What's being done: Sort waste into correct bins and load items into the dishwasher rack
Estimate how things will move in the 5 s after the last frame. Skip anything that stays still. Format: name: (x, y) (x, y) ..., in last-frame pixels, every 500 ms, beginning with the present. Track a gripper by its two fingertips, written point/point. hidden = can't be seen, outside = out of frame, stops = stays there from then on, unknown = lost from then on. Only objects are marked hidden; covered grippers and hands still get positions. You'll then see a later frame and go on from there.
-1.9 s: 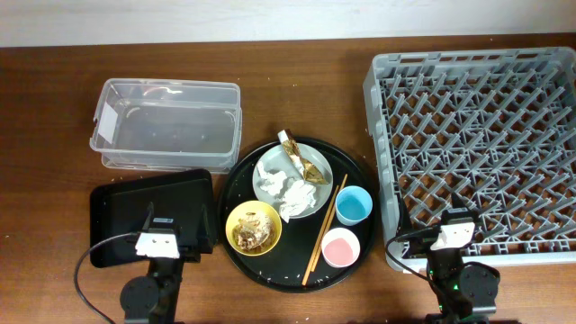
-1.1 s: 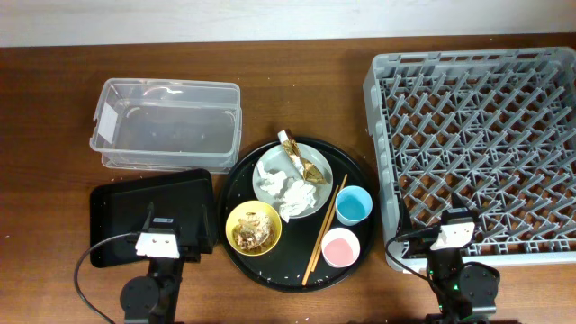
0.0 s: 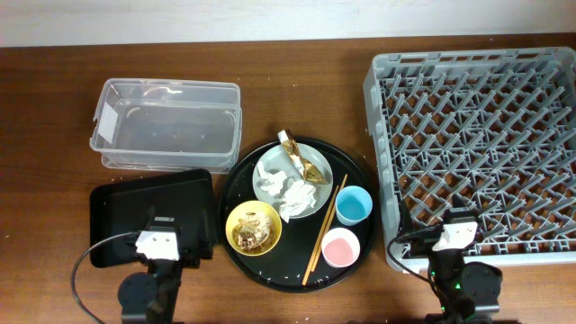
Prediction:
yellow bowl: (253, 229) (253, 229) (253, 229) (253, 229) (251, 223) (235, 213) (191, 200) (186, 197) (178, 190) (176, 182) (176, 179)
food scraps: (253, 231) (253, 231) (253, 231) (253, 231) (251, 227) hidden (187, 206) (171, 209) (173, 217) stops
robot's left gripper: (155, 209)/(204, 212) (159, 208)/(207, 210) (193, 189)/(237, 195) (264, 220)/(292, 239) (276, 234)/(277, 234) (274, 228)/(274, 228) (215, 198)/(215, 198) (190, 186)/(190, 186) (175, 176)/(175, 176) (173, 175)/(173, 175) (171, 171)/(171, 171)
robot's right gripper: (404, 202)/(452, 197) (414, 211)/(464, 208) (408, 209)/(456, 207) stops

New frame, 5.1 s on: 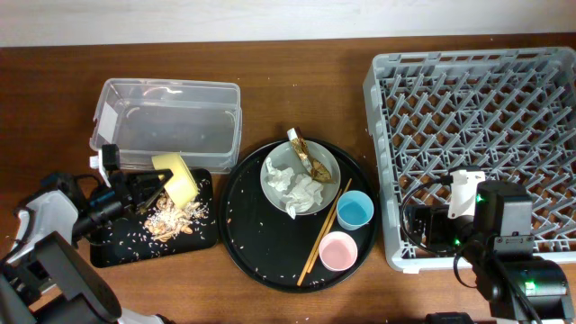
yellow bowl: (176, 179) (178, 178) (238, 202) (245, 219) (253, 230) stops
small crumpled white tissue: (279, 176) (279, 176) (279, 176) (279, 176) (279, 176) hidden hidden hidden hidden (181, 139) (181, 139)
robot's left gripper: (172, 172)/(172, 172) (171, 171)/(171, 171) (241, 205)/(241, 205) (271, 227)/(271, 227) (260, 236)/(274, 243) (274, 159)/(301, 172) (279, 179)/(284, 181) (266, 146)/(266, 146) (195, 126)/(223, 127) (284, 173)/(307, 182) (290, 198)/(292, 198)

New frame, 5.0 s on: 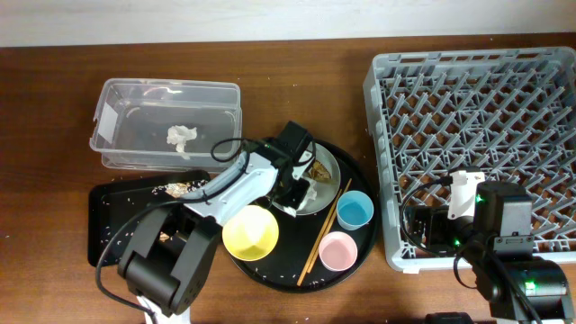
large crumpled white tissue: (300, 194) hidden (208, 140) (209, 135) (209, 135) (209, 135) (209, 135) (209, 135) (209, 135) hidden hidden
gold wrapper: (310, 157) (310, 157) (310, 157) (309, 159) (283, 160) (193, 135) (192, 130) (192, 130) hidden (192, 130) (192, 130)
pink cup: (337, 251) (337, 251) (337, 251) (337, 251) (337, 251) (337, 251) (337, 252) (337, 255) (301, 155) (336, 175) (338, 170)
robot's left gripper: (290, 198)/(292, 198) (208, 118)/(208, 118) (215, 119)/(244, 119) (297, 154)/(324, 153) (294, 150)/(294, 150) (160, 114)/(186, 104) (276, 197)/(302, 203) (323, 250)/(323, 250) (282, 158)/(282, 158) (318, 177)/(318, 177) (324, 176)/(324, 176)
robot's right gripper: (407, 210)/(456, 208) (408, 210)/(456, 208) (407, 210)/(456, 208) (407, 210)/(456, 208) (407, 211)/(456, 209) (408, 211)/(456, 209) (418, 210)/(468, 215) (421, 212)/(471, 219) (393, 198)/(436, 197) (344, 191)/(351, 166) (347, 195)/(346, 169)

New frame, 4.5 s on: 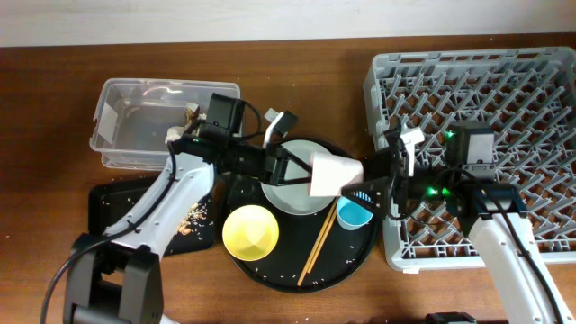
pink cup: (336, 175) (338, 170) (340, 166) (372, 159) (499, 167) (553, 201) stops
blue cup: (355, 210) (355, 210) (355, 210) (355, 210) (355, 210) (355, 210) (355, 210) (345, 199) (315, 168) (295, 148) (325, 150)
robot's left gripper: (318, 177)/(318, 177) (324, 176)/(324, 176) (327, 176)/(327, 176) (269, 157)/(282, 153) (183, 174)/(206, 169) (181, 174)/(208, 168) (277, 154)/(301, 165) (341, 201)/(349, 206) (279, 140)/(279, 140) (285, 146)/(285, 146) (293, 153)/(293, 153)
robot's right gripper: (344, 191)/(351, 166) (347, 195)/(346, 169) (347, 189)/(347, 171) (351, 178)/(363, 169) (531, 162)/(556, 179) (536, 182)/(569, 218) (475, 160)/(517, 185) (456, 160)/(501, 181) (427, 155)/(467, 164) (308, 182)/(317, 148) (299, 177)/(304, 150)

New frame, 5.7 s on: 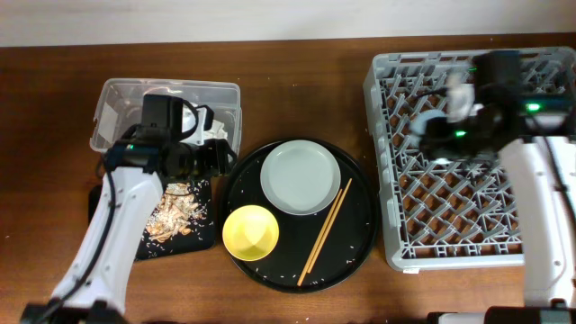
yellow bowl: (250, 232) (250, 232) (250, 232) (250, 232) (253, 237) (291, 197) hidden (537, 109) (531, 112) (520, 118) (509, 123)
blue cup: (433, 131) (526, 175) (506, 184) stops
robot's left gripper: (214, 163)/(237, 159) (202, 161)/(227, 157) (197, 171)/(226, 167) (170, 191)/(205, 183) (149, 198)/(185, 185) (149, 198)/(185, 185) (149, 195)/(185, 182) stops
robot's right gripper: (422, 148)/(449, 149) (510, 168)/(536, 185) (464, 147)/(500, 170) (295, 196)/(331, 183) (279, 237)/(286, 235) (294, 220)/(294, 220) (520, 84)/(520, 84) (558, 111)/(558, 111) (475, 121)/(496, 120) (332, 162)/(356, 158) (335, 180)/(335, 180)

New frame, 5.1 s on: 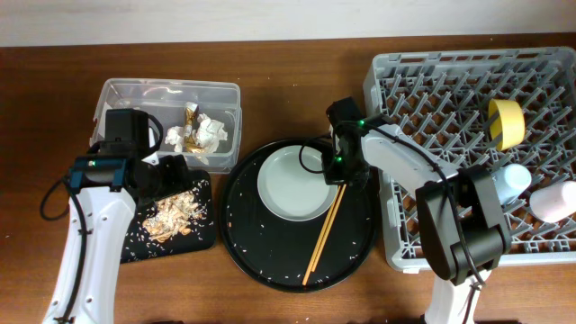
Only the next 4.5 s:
grey plate: (297, 183) (383, 137) (451, 107) stops
wooden chopstick: (330, 223) (330, 223) (330, 223) (330, 223) (330, 223) (332, 224) (335, 225) (341, 227) (397, 168) (402, 204)
robot's right gripper: (335, 180)/(335, 180) (479, 69)/(480, 69) (476, 102)/(481, 102) (377, 152)/(390, 152) (333, 228)/(344, 229) (328, 227)/(339, 228) (326, 222)/(338, 224) (342, 225)/(342, 226) (396, 161)/(396, 161) (400, 167)/(416, 166)

